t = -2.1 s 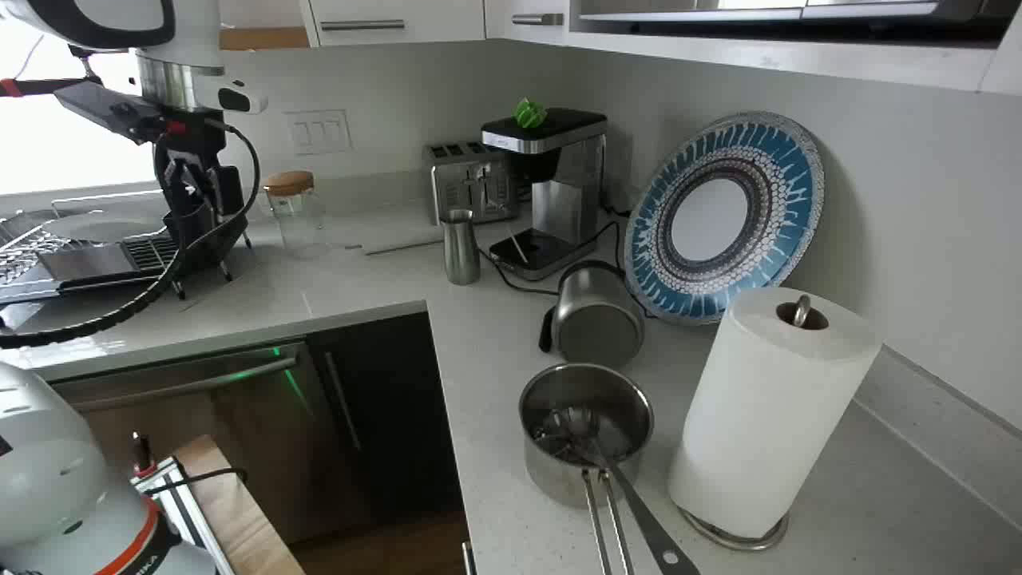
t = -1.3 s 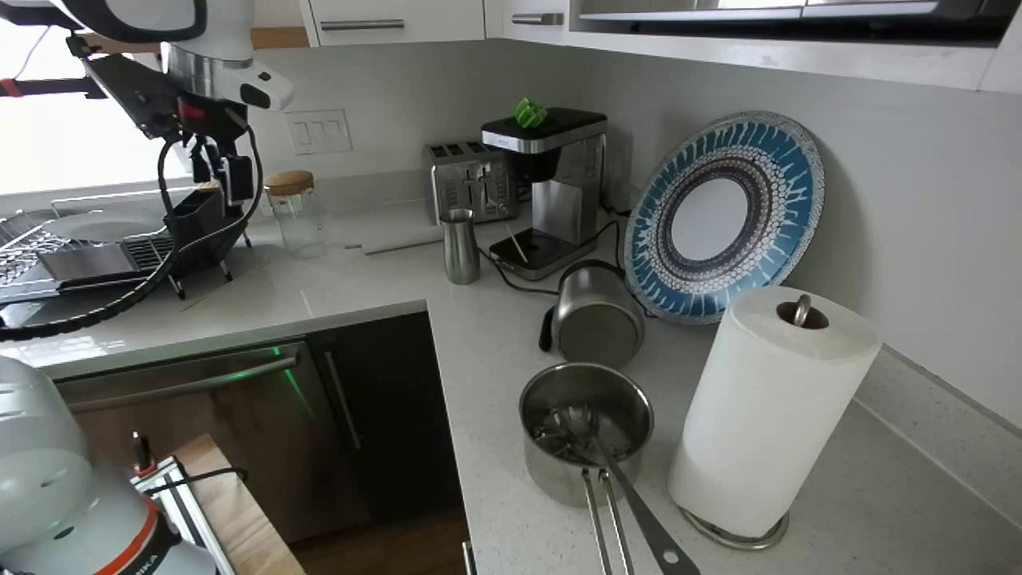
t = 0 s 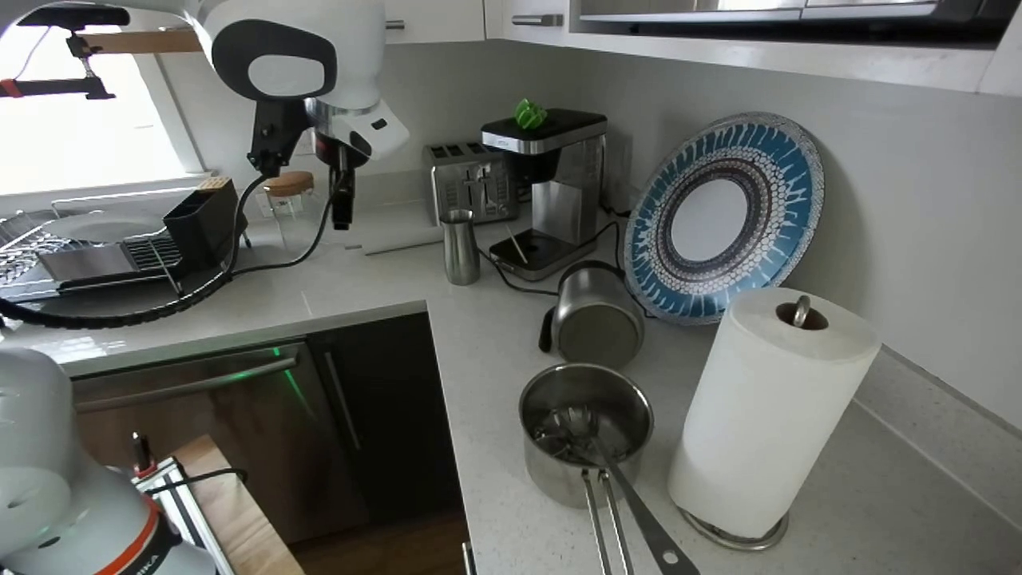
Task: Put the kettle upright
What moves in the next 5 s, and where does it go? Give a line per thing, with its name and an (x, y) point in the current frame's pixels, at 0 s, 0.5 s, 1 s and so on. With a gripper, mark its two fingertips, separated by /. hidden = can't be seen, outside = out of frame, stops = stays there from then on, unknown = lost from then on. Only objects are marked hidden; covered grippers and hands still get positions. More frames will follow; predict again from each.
gripper: (343, 230)/(342, 191) (381, 250)/(386, 211) (383, 256)/(383, 219) (415, 309)/(396, 270) (442, 296)/(417, 263) (480, 286)/(455, 263) (492, 291)/(474, 265) (520, 310)/(517, 280) (538, 320)/(539, 292) (531, 311)/(533, 284) (530, 313)/(532, 287)

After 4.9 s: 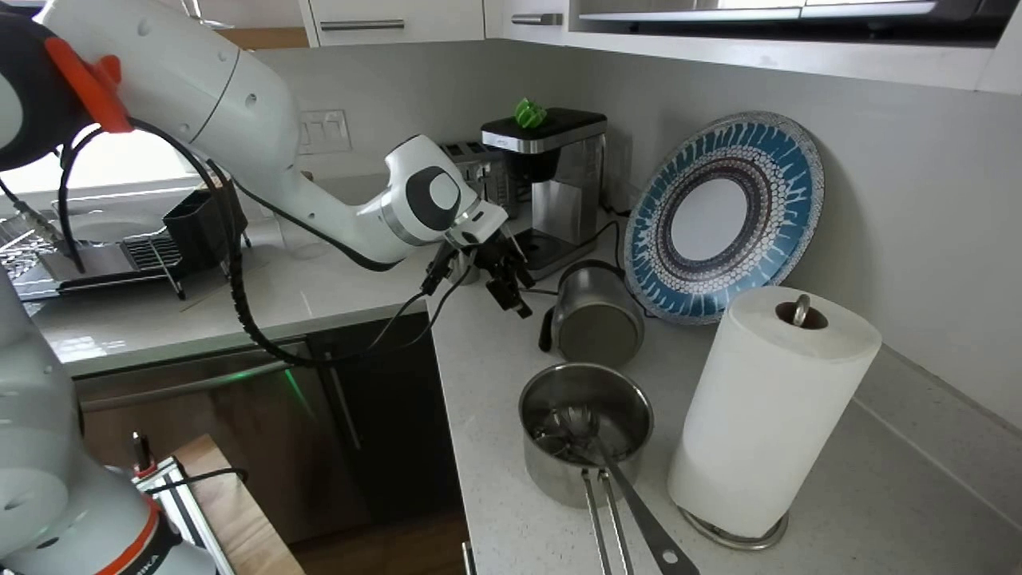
steel kettle with black handle: (596, 315) (596, 315) (596, 315) (595, 315) (592, 313) (588, 301) (579, 284) (561, 284) (568, 288) (609, 297) (639, 309)
gripper: (529, 314)/(531, 287) (535, 307)/(538, 281) (549, 317)/(551, 291) (562, 325)/(565, 302) (569, 320)/(571, 309) (565, 291)/(567, 278) (547, 263)/(545, 248) (521, 255)/(516, 238) (529, 252)/(525, 235) (579, 246)/(575, 226) (609, 261)/(606, 216)

